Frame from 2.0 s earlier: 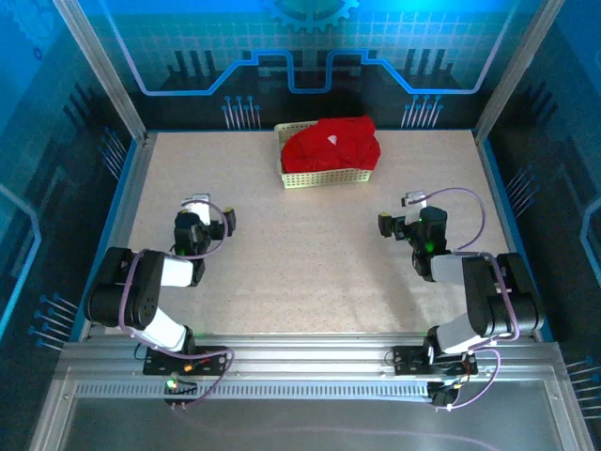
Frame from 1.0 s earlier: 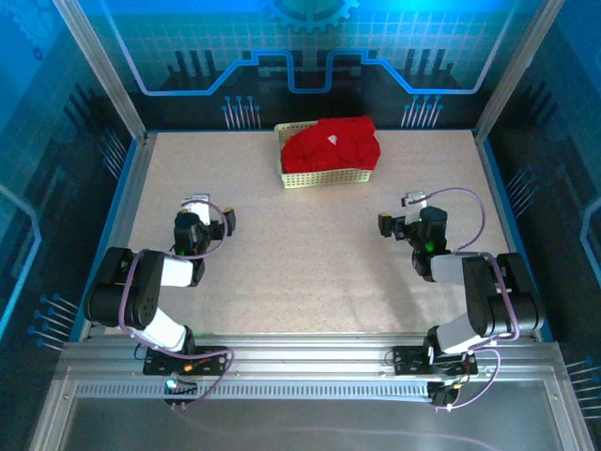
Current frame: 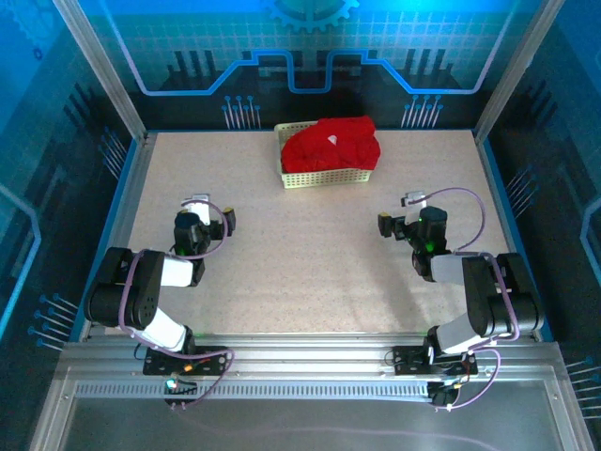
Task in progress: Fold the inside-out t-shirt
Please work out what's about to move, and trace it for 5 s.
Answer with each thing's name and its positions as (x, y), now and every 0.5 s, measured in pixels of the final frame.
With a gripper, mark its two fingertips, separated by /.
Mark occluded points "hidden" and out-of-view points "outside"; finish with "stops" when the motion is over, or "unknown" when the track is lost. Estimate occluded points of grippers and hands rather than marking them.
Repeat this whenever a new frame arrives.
red t-shirt: (332, 147) (332, 147) (332, 147) (334, 147) (344, 149) (354, 151) (373, 154) (416, 155) (436, 154) (428, 160) (396, 176)
pale green plastic basket: (324, 154) (324, 154) (324, 154) (326, 155) (338, 157) (349, 159) (369, 161) (414, 163) (431, 163) (429, 165) (427, 167)
robot's left gripper: (195, 210)/(226, 209) (194, 192)/(229, 195) (177, 194)/(207, 181) (211, 197)/(237, 182) (227, 197)/(253, 182) (229, 199)/(253, 184) (228, 200)/(253, 185) (224, 202)/(249, 187) (220, 201)/(246, 186) (216, 204)/(243, 189) (215, 205)/(242, 192)
robot's right gripper: (385, 213)/(415, 208) (375, 206)/(408, 194) (400, 179)/(434, 180) (345, 157)/(376, 154) (314, 153)/(343, 146) (322, 164)/(340, 161) (380, 173)/(386, 174) (433, 164)/(437, 165) (461, 158)/(464, 159) (477, 104)/(479, 105) (485, 63)/(488, 64)

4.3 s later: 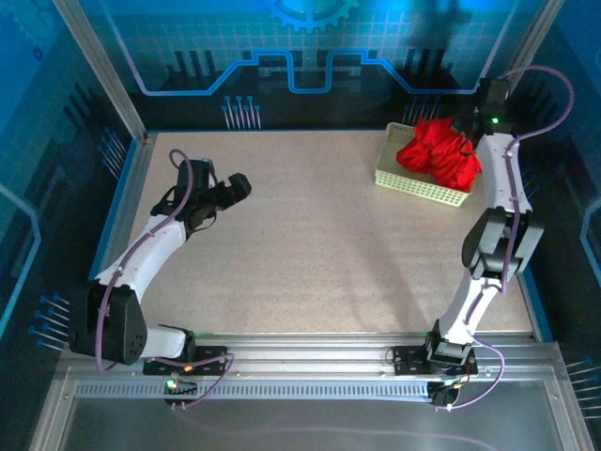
red t-shirt: (440, 153) (408, 169) (377, 186) (345, 202) (353, 198) (361, 194) (354, 201) (336, 214) (318, 228) stops
pale green plastic basket: (429, 164) (428, 166) (427, 168) (425, 170) (432, 167) (439, 163) stops
robot's left gripper: (218, 200)/(244, 185) (215, 204)/(242, 191) (215, 208)/(242, 195) (215, 210)/(242, 196) (214, 209)/(241, 196) (214, 209)/(241, 196) (223, 210)/(251, 199) (235, 223)/(265, 216) (239, 260)/(270, 258) (242, 263)/(270, 258) (257, 265)/(269, 263)
robot's right gripper: (466, 123)/(468, 124) (490, 86)/(493, 87) (425, 66)/(428, 66) (358, 153)/(360, 153) (388, 178)/(390, 178) (401, 169)/(403, 169) (327, 150)/(329, 149) (303, 225)/(326, 213) (310, 230)/(333, 220) (289, 235)/(302, 226) (321, 216)/(321, 215)

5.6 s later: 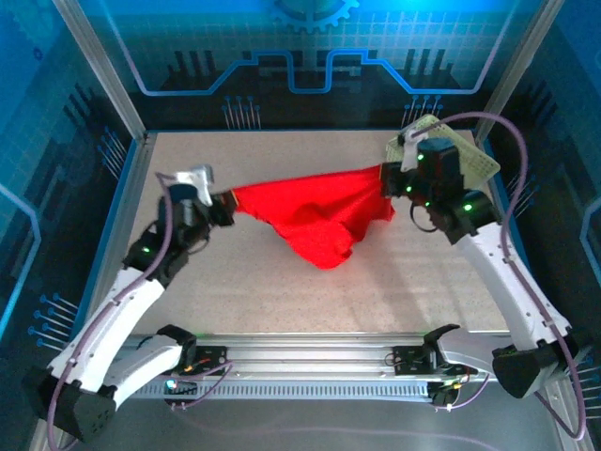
red t-shirt: (317, 208) (296, 209) (305, 237) (303, 230) (300, 223) (298, 216) (291, 224) (284, 231) (287, 223) (291, 215) (295, 209)
robot's left gripper: (231, 194)/(232, 194) (209, 156)/(209, 156) (229, 181)/(229, 180) (218, 148)/(218, 148) (216, 172)/(217, 172) (218, 166)/(219, 166) (215, 177)/(215, 176) (204, 180)/(204, 180) (195, 182)/(195, 181) (175, 163)/(176, 163) (185, 148)/(185, 148)
robot's right gripper: (385, 168)/(386, 168) (385, 153)/(386, 153) (375, 187)/(376, 187) (405, 120)/(406, 120) (369, 145)/(370, 145) (346, 147)/(367, 141) (284, 267)/(300, 246) (268, 291)/(278, 272) (273, 279)/(273, 279) (336, 192)/(337, 191) (410, 154)/(411, 153)

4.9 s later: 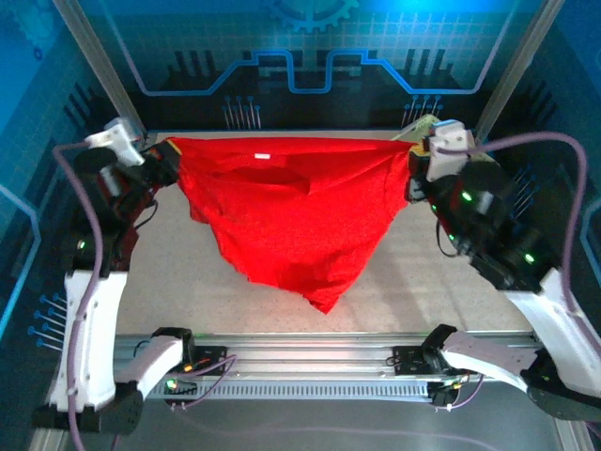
red t-shirt: (294, 209) (300, 210) (296, 226) (301, 232) (304, 224) (305, 213) (305, 213) (305, 213) (306, 214) (309, 220) (311, 224)
robot's left gripper: (172, 143)/(173, 143) (180, 150)/(181, 150) (148, 162)/(148, 162) (225, 142)/(225, 141) (229, 148)/(245, 136) (215, 186)/(239, 175) (246, 254)/(266, 249) (245, 267)/(257, 263) (248, 268)/(248, 268) (234, 281)/(245, 277) (293, 278)/(311, 289)
robot's right gripper: (418, 147)/(418, 147) (417, 167)/(418, 167) (470, 169)/(471, 168) (389, 126)/(390, 126) (357, 119)/(379, 117) (359, 166)/(384, 163) (366, 241)/(385, 242) (381, 262)/(388, 264) (392, 262)/(393, 262) (397, 265)/(410, 270) (397, 256)/(420, 262)

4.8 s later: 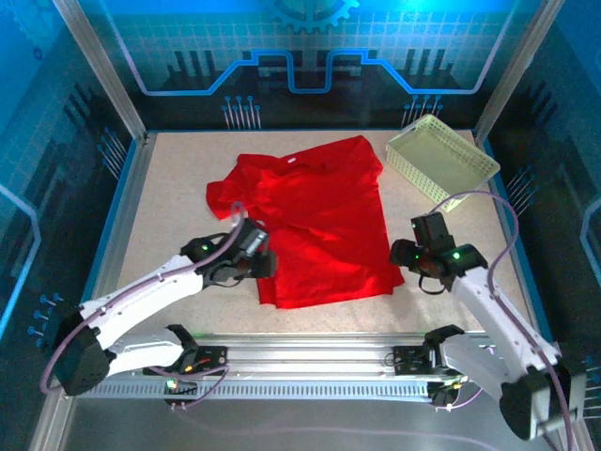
robot's left gripper: (250, 263)/(270, 263) (310, 294)/(324, 310) (313, 294)/(323, 309) (314, 293)/(319, 300) (309, 286)/(309, 287) (283, 273)/(284, 274) (276, 266)/(277, 267) (303, 239)/(304, 239) (319, 223)/(319, 223) (317, 223)/(317, 224) (313, 219)/(313, 219)
robot's right gripper: (397, 253)/(420, 260) (398, 261)/(422, 268) (401, 261)/(424, 270) (399, 261)/(422, 269) (391, 263)/(414, 270) (386, 278)/(405, 282) (397, 279)/(398, 279) (375, 261)/(387, 262) (315, 288)/(328, 281) (309, 277)/(323, 270) (323, 251)/(340, 245)

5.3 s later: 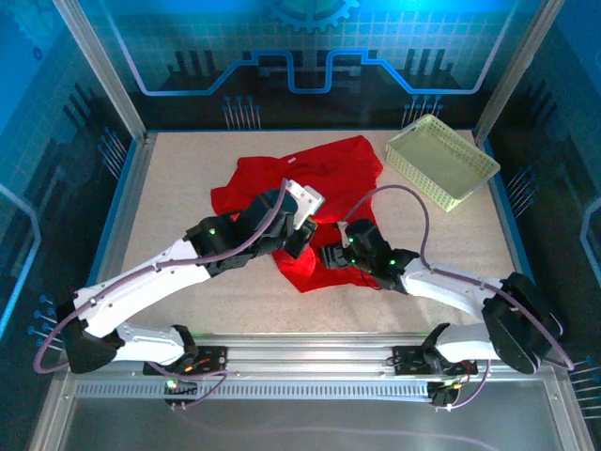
red t-shirt: (312, 213) (316, 217) (318, 220) (315, 223) (312, 225) (311, 226) (309, 226) (310, 220) (315, 225) (317, 227) (320, 224)
robot's left gripper: (312, 223)/(312, 223) (325, 222)/(326, 222) (343, 201)/(343, 201) (344, 192)/(344, 192) (347, 182)/(348, 183) (329, 164)/(330, 164) (337, 168)/(337, 168) (333, 177)/(333, 177) (353, 182)/(354, 183) (409, 210)/(410, 211) (419, 208)/(419, 209)
robot's right gripper: (323, 247)/(344, 239) (316, 248)/(338, 239) (315, 247)/(342, 238) (313, 225)/(339, 220) (299, 228)/(328, 222) (314, 232)/(345, 230) (311, 231)/(341, 228) (318, 219)/(345, 219) (309, 214)/(337, 213) (301, 198)/(329, 200) (295, 197)/(324, 200)

